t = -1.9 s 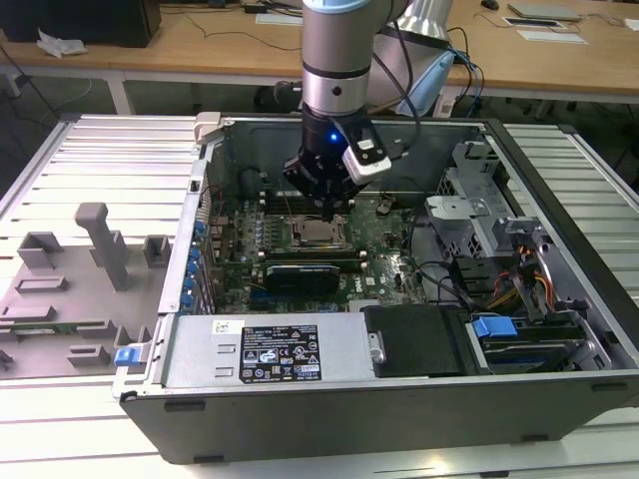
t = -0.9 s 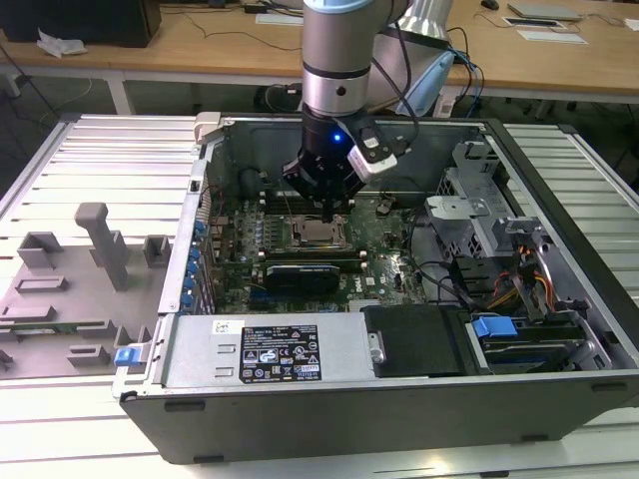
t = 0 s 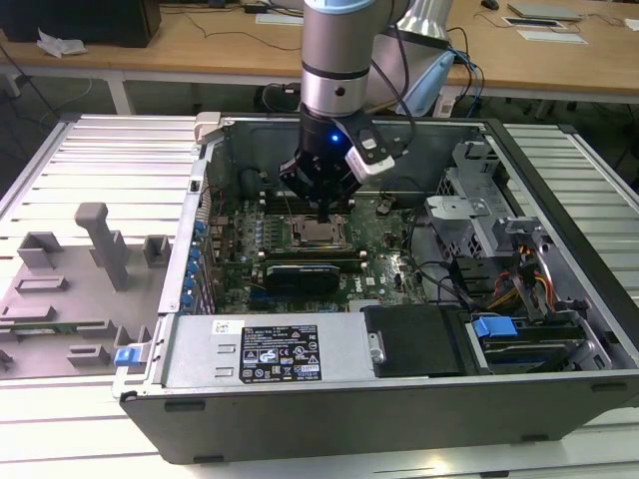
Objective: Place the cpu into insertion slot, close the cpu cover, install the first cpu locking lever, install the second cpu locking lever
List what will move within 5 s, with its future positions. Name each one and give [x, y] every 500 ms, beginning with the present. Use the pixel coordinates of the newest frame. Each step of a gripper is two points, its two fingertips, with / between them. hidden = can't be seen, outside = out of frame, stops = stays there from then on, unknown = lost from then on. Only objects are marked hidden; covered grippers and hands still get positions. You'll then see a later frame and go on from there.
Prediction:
gripper: [322, 219]/[322, 219] [321, 221]/[320, 221] [319, 222]/[318, 222] [313, 224]/[313, 224] [306, 227]/[306, 227] [303, 229]/[303, 229] stops

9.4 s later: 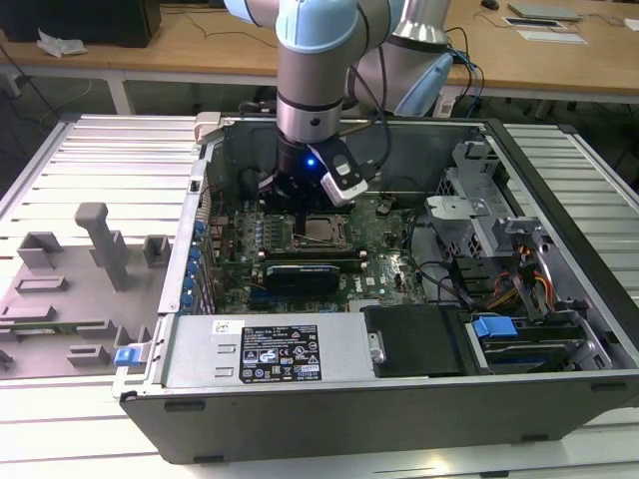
gripper: [300, 229]/[300, 229] [300, 230]/[300, 230] [301, 230]/[300, 230] [303, 229]/[303, 229] [303, 227]/[303, 227] [304, 225]/[304, 225] [316, 225]/[316, 225] [318, 224]/[318, 224] [319, 216]/[319, 216] stops

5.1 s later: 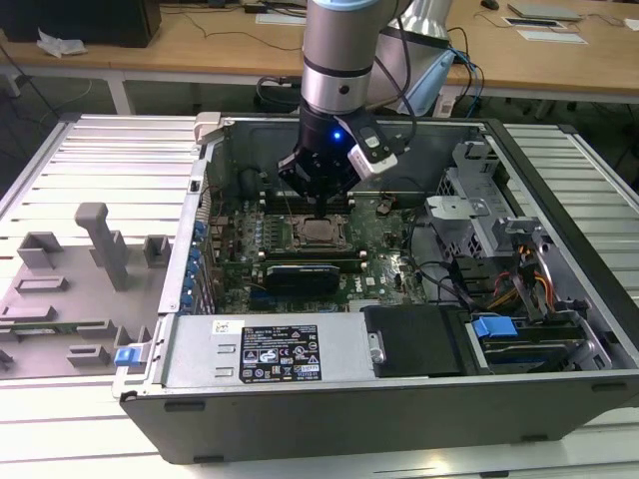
gripper: [319, 214]/[319, 214] [319, 214]/[319, 214] [319, 213]/[319, 213] [320, 209]/[319, 209] [320, 201]/[320, 201] [313, 201]/[312, 201] [294, 201]/[294, 201] [278, 200]/[277, 200] [272, 193]/[272, 193] [271, 184]/[270, 184] [271, 186]/[271, 186]

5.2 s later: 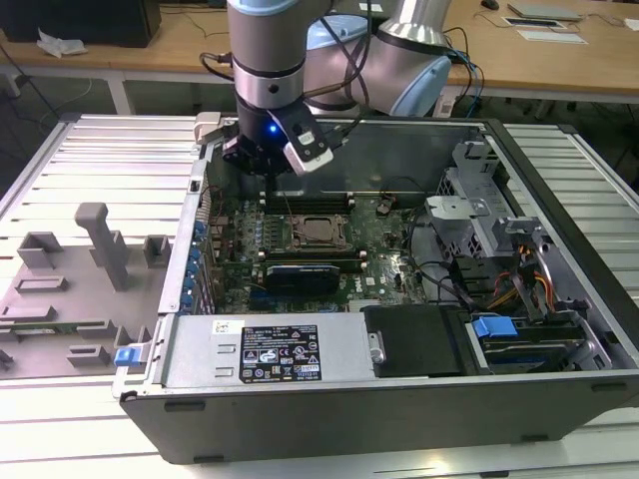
metal CPU locking lever: [288, 205] [291, 204] [297, 203] [306, 205] [313, 208] stops
gripper: [271, 187]/[271, 187] [277, 188]/[277, 188] [292, 188]/[292, 188] [300, 188]/[300, 188] [302, 189]/[302, 189] [317, 190]/[317, 191] [317, 196]/[317, 196] [318, 198]/[318, 199] stops

